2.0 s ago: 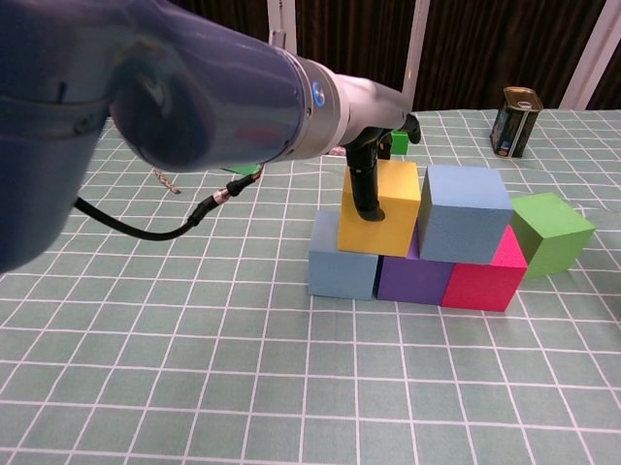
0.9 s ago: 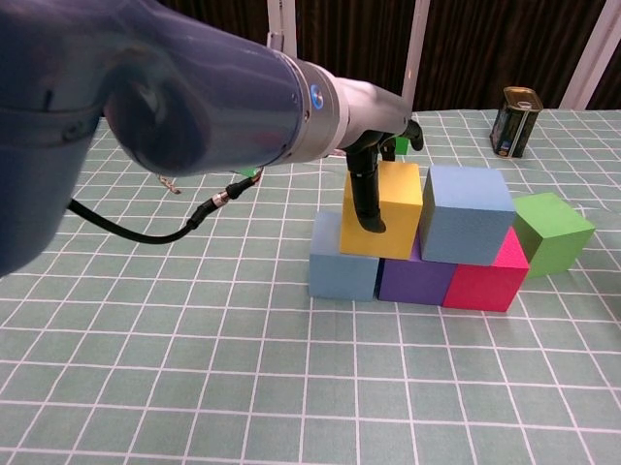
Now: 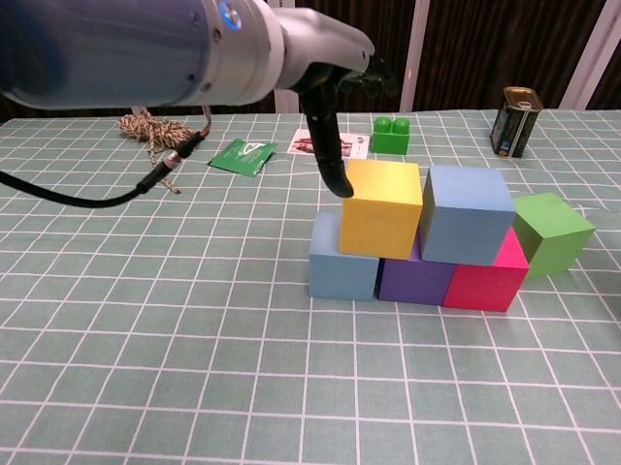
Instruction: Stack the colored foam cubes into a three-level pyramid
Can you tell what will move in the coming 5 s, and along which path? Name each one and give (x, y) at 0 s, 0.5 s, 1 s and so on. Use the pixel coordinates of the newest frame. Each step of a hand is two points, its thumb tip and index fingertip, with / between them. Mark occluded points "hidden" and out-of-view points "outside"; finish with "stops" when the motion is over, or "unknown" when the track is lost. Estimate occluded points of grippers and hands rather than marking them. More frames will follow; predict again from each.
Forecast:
left robot hand: (347, 194)/(392, 92) (209, 147)/(262, 25) outside outside outside outside outside outside outside outside outside
right robot hand: outside outside outside (619, 208)/(587, 132) (619, 222)/(569, 144) (613, 233)/(549, 155) (597, 239)/(529, 160) (588, 244)/(519, 166) (587, 248)/(514, 170) (582, 252)/(509, 172) (574, 252)/(504, 171)

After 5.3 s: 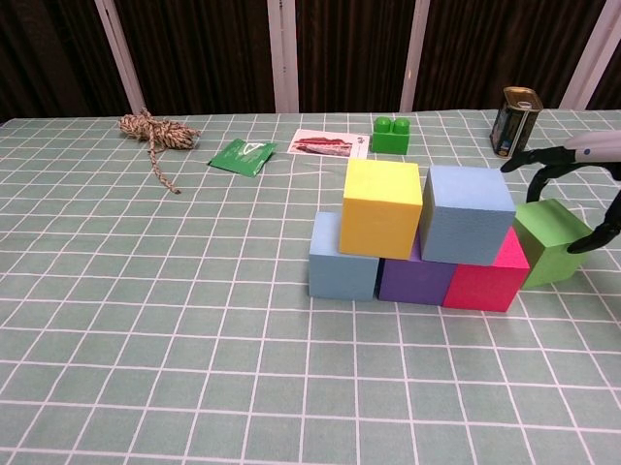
green foam cube: (544, 242) (556, 229) (600, 220) hidden hidden hidden hidden hidden hidden hidden hidden
right robot hand: (570, 250)/(503, 170) (576, 231)/(514, 155) (610, 221)/(570, 142) outside outside outside outside outside outside outside outside

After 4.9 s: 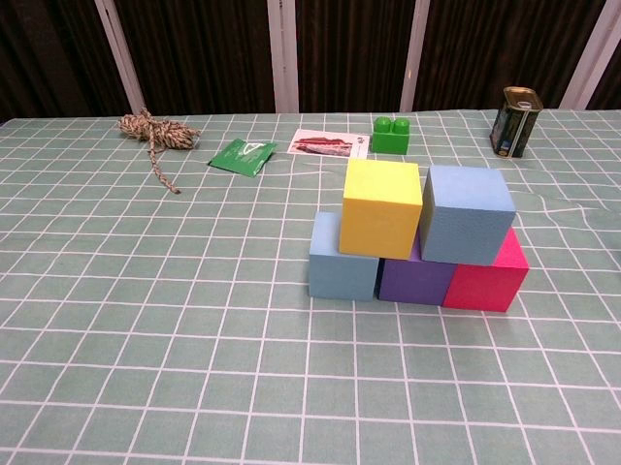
green foam cube: hidden hidden hidden (619, 83) (563, 88) (533, 89) (540, 94) (525, 105) (498, 110) (469, 121) (456, 132)
right robot hand: outside outside outside outside (572, 76)/(519, 0) (548, 72)/(494, 2) (551, 76)/(505, 8) (535, 84)/(498, 20) (508, 87)/(474, 27) (476, 99)/(450, 36) (460, 114)/(441, 47)

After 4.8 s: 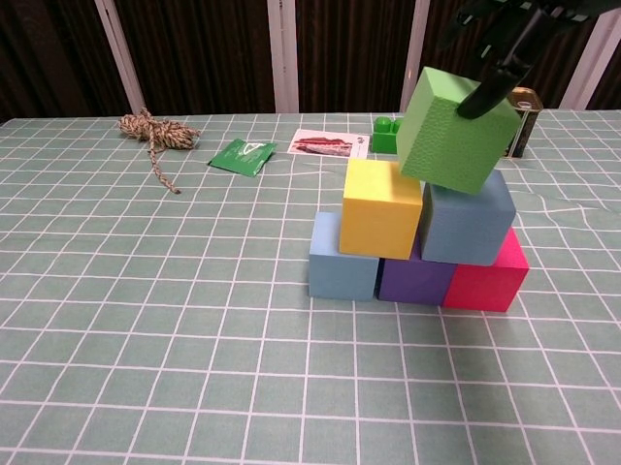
green foam cube: (456, 131) (456, 135) (455, 139) (457, 140) (458, 144) (456, 145) (455, 148) (451, 151) (447, 153) stops
right robot hand: (461, 111)/(441, 46) (459, 117)/(441, 50) (458, 122)/(440, 53) (460, 124)/(440, 55) (460, 127)/(441, 57) (458, 128)/(440, 58) (454, 132)/(436, 61) (448, 136)/(430, 64) (441, 137)/(425, 67) (434, 143)/(413, 73) (426, 144)/(403, 76)

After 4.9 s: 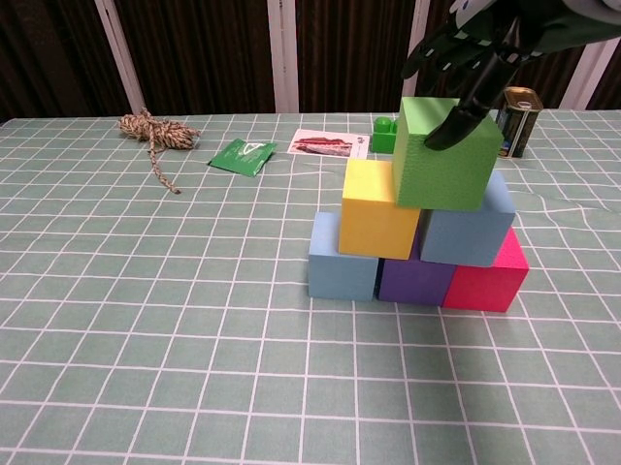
right robot hand: (428, 143)/(405, 76) (420, 148)/(394, 80) (414, 159)/(381, 86) (414, 165)/(376, 85) (409, 170)/(372, 85) (405, 174)/(372, 86) (400, 175)/(370, 87) (395, 171)/(368, 85) (394, 172)/(368, 85) (396, 176)/(365, 87) (414, 169)/(377, 79)

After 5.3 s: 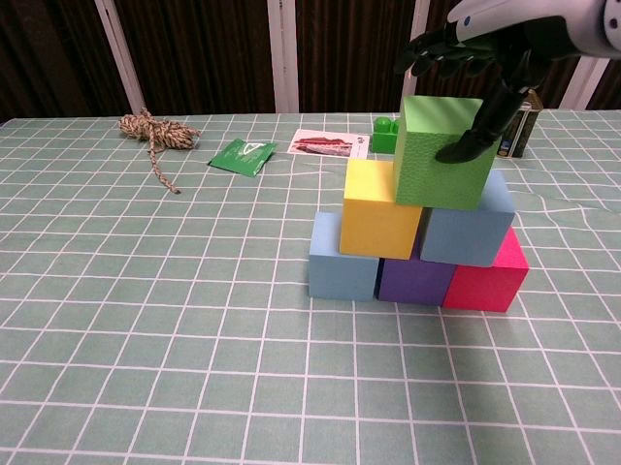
left robot hand: outside outside outside outside outside outside (23, 119)/(82, 0) (167, 118)/(213, 0) (259, 142)/(298, 16) (315, 156)/(348, 37) (344, 172)/(377, 52)
right robot hand: (439, 157)/(397, 71) (464, 176)/(418, 92) (462, 176)/(406, 97) (518, 180)/(466, 97) (556, 168)/(494, 90) (613, 157)/(561, 67) outside outside outside outside outside

